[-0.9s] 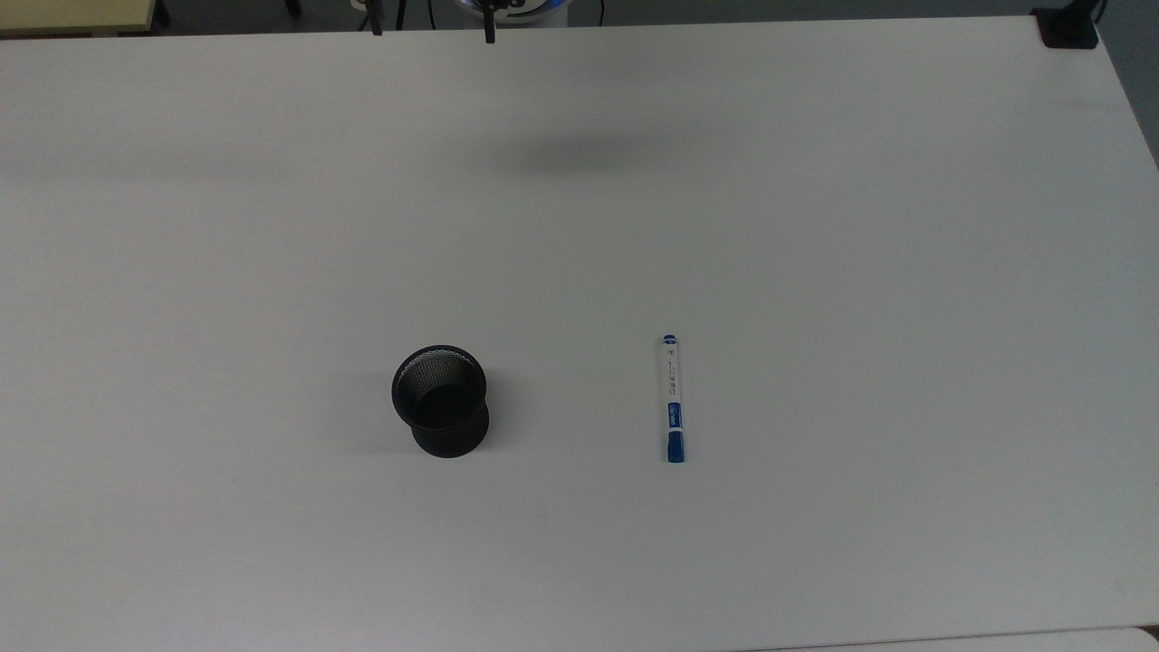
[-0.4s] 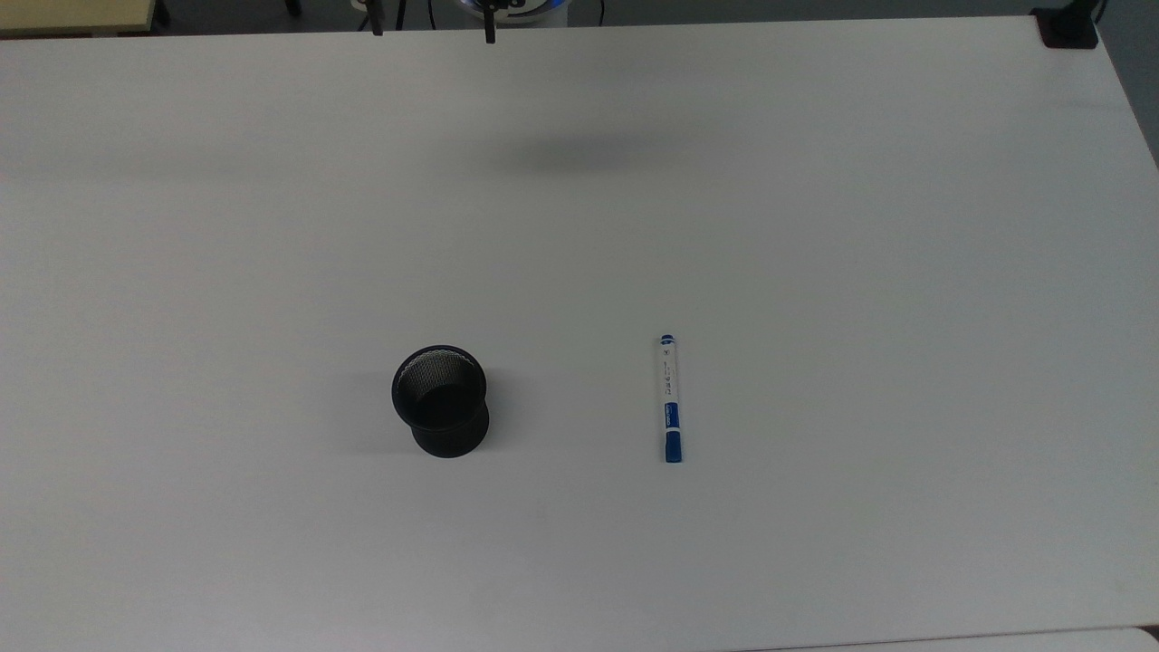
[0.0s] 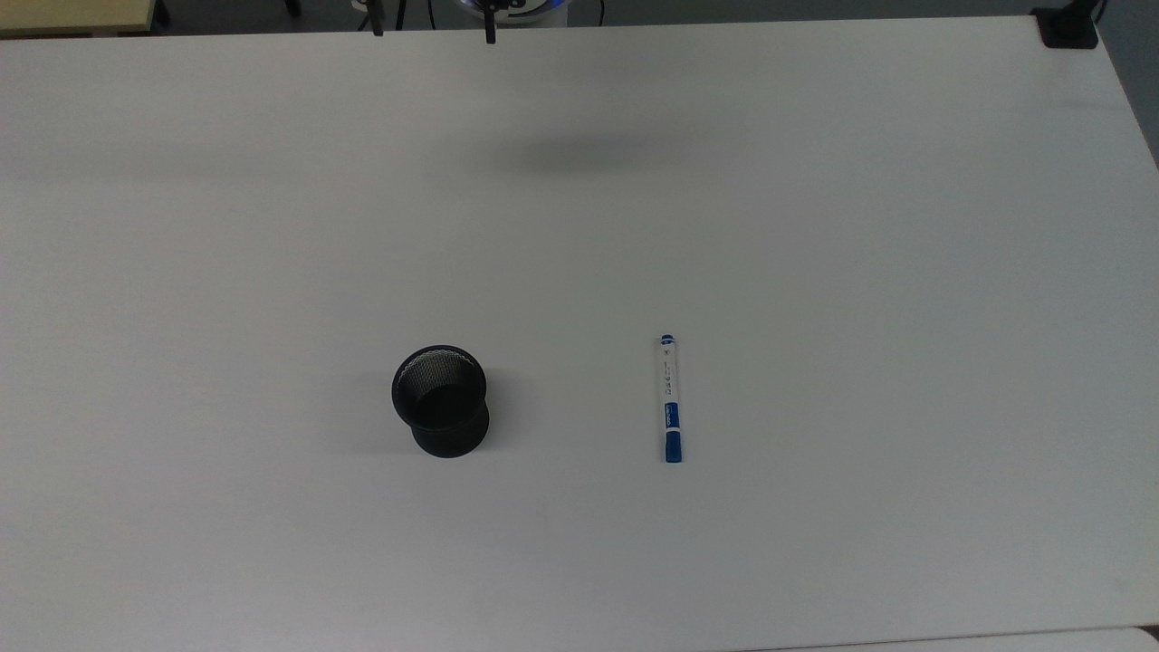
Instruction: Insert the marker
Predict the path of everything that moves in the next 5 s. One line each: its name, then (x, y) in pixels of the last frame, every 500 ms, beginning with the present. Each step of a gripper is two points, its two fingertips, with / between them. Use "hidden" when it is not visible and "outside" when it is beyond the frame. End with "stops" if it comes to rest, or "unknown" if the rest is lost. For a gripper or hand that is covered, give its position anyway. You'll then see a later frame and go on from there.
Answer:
blue and white marker: (670, 398) (670, 398) (670, 398) (670, 398) (670, 398) (670, 398) (670, 398) (670, 398) (672, 398) (668, 404) (631, 401)
gripper: (386, 29)/(488, 37) (388, 34)/(490, 41) (395, 36)/(497, 41) (433, 94)/(533, 95) (526, 213)/(622, 210) (594, 316)/(683, 317) (614, 390)/(693, 396) (633, 418)/(683, 422) (648, 418)/(697, 421) (664, 423)/(678, 424) (628, 433)/(644, 436)

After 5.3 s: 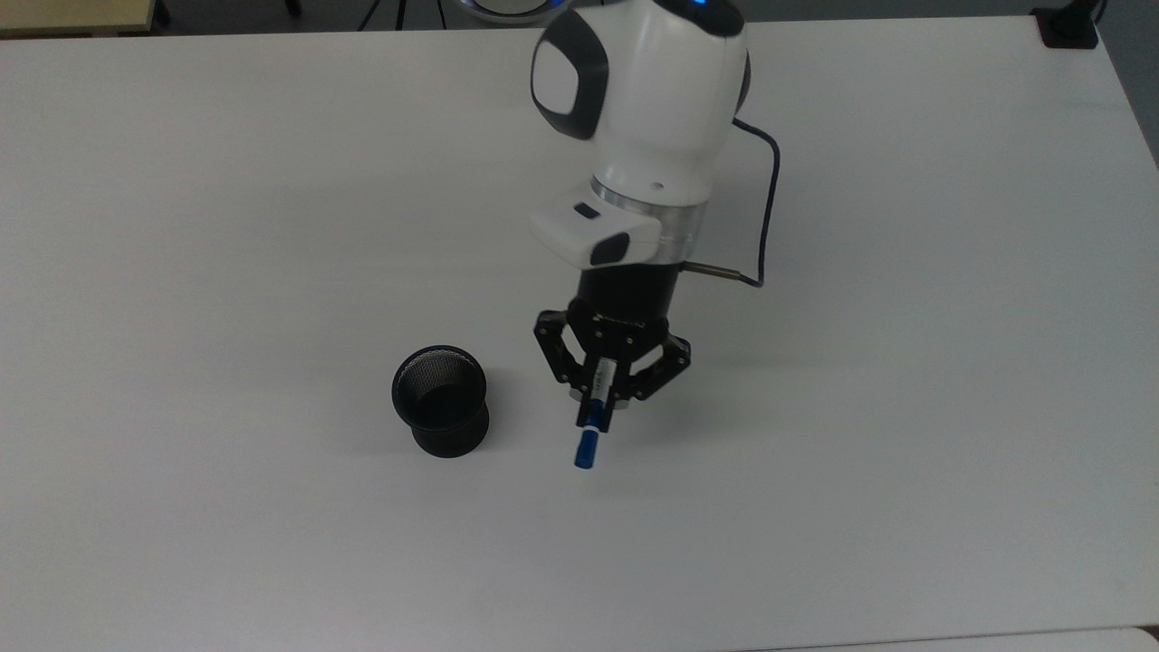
blue and white marker: (599, 395) (488, 335) (406, 339) (406, 368) (408, 397) (417, 416) (428, 413) (446, 402) stops
gripper: (582, 421)/(599, 425) (468, 364)/(486, 369) (377, 367)/(393, 373) (386, 397)/(401, 404) (388, 426)/(404, 433) (397, 442)/(413, 449) (390, 437)/(428, 452) (388, 425)/(440, 445) (388, 385)/(471, 421) (421, 319)/(516, 360) (421, 156)/(525, 175)

